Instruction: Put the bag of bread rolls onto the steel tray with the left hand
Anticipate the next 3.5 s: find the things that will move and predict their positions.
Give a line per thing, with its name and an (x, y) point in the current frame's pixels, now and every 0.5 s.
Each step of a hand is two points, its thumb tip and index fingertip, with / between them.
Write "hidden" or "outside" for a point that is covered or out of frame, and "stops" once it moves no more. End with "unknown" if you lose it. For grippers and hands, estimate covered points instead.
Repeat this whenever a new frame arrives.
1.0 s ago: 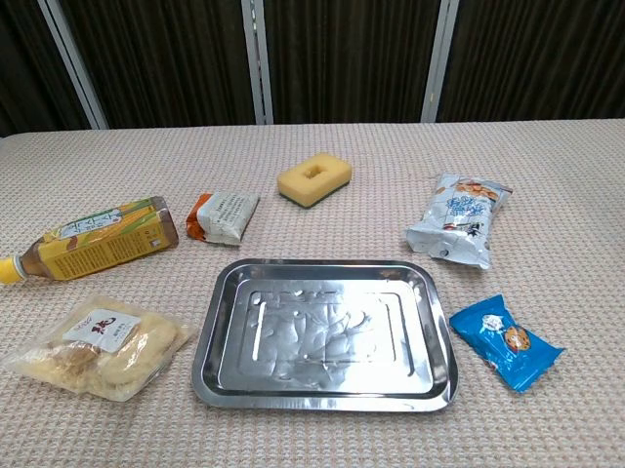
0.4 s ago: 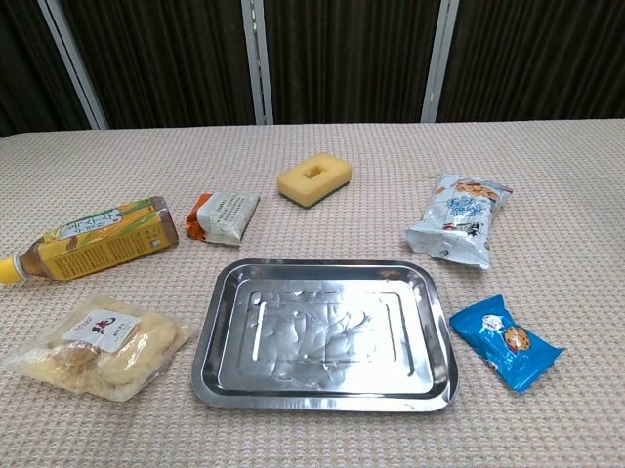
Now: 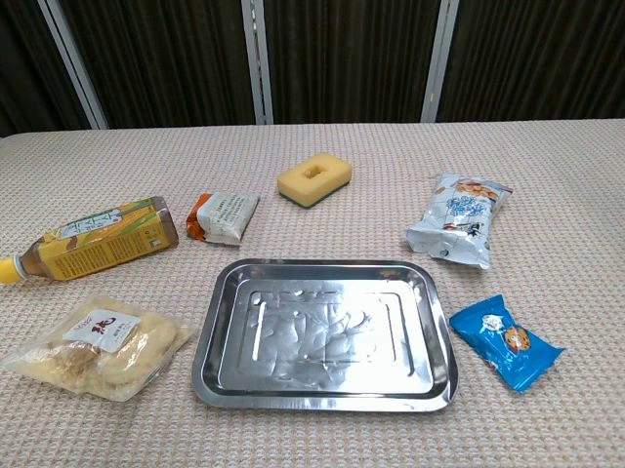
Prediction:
clear bag of bread rolls: (102, 349) (102, 349) (102, 349) (112, 351) (111, 301) (174, 258) (294, 322) (319, 340)
left robot hand: outside (0, 356)/(30, 232) (44, 384)/(120, 260) (107, 377)/(158, 306) (119, 320)/(150, 259) (179, 277)/(210, 215) (271, 300)/(326, 183) (157, 245)/(207, 126)

